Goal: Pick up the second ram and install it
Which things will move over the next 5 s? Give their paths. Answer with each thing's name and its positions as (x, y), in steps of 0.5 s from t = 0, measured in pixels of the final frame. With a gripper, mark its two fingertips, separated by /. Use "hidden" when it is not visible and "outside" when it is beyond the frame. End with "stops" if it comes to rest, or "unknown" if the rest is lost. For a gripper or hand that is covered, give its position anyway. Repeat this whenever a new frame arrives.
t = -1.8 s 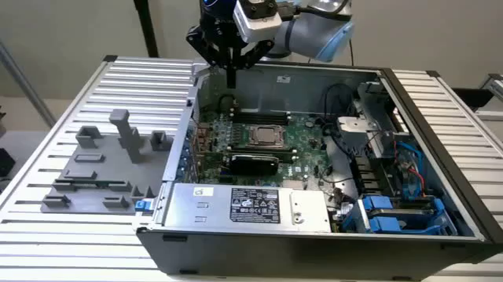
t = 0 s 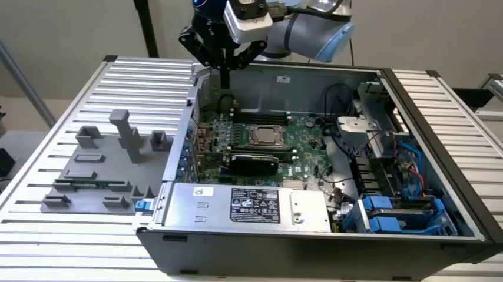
gripper: (225, 87)/(225, 87) (211, 89)/(211, 89) (197, 90)/(197, 90) (183, 91)/(183, 91) (168, 92)/(168, 92) (153, 92)/(153, 92) (139, 94)/(139, 94) (126, 96)/(126, 96) (113, 99)/(113, 99) (101, 102)/(101, 102) (88, 105)/(88, 105)

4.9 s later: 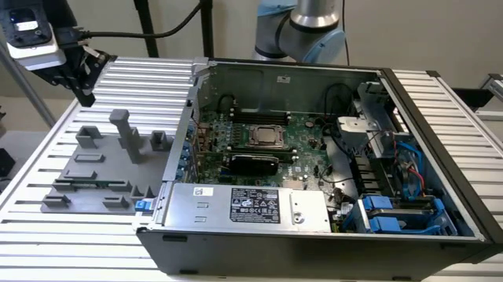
gripper: (91, 104)/(91, 104) (80, 108)/(80, 108) (75, 113)/(75, 113) (72, 119)/(72, 119) (71, 124)/(71, 124) (72, 125)/(72, 125) stops

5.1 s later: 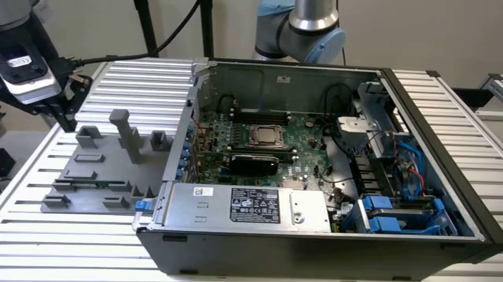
gripper: (73, 129)/(73, 129) (73, 131)/(73, 131) (74, 132)/(74, 132) (75, 134)/(75, 134) (75, 136)/(75, 136) (76, 137)/(76, 137) (76, 139)/(76, 139) (76, 140)/(76, 140) (76, 142)/(76, 142) stops

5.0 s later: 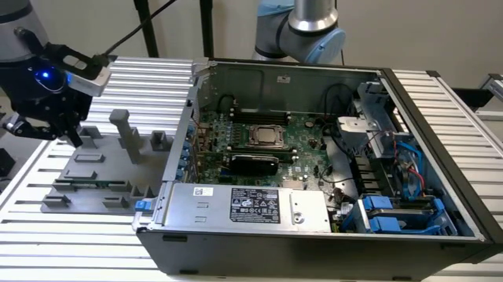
gripper: (77, 145)/(77, 145) (77, 146)/(77, 146) (78, 148)/(78, 148) (78, 149)/(78, 149) (79, 150)/(79, 150) (79, 152)/(79, 152) (81, 154)/(81, 154) (89, 134)/(70, 170) (90, 135)/(71, 172) (92, 138)/(73, 175) (92, 142)/(74, 178)

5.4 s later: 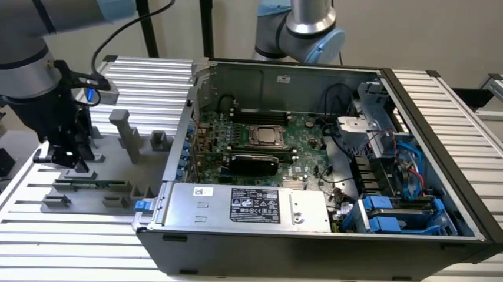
gripper: (93, 145)/(75, 181) (94, 148)/(76, 185) (95, 152)/(78, 188) (97, 155)/(80, 191) (99, 157)/(82, 193) (99, 158)/(83, 194) stops

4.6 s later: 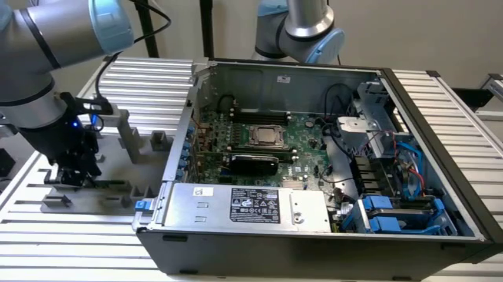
gripper: (99, 160)/(83, 197) (100, 161)/(84, 197) (100, 161)/(83, 198) (101, 162)/(85, 198) (102, 162)/(85, 199) (97, 183)/(97, 183) stops

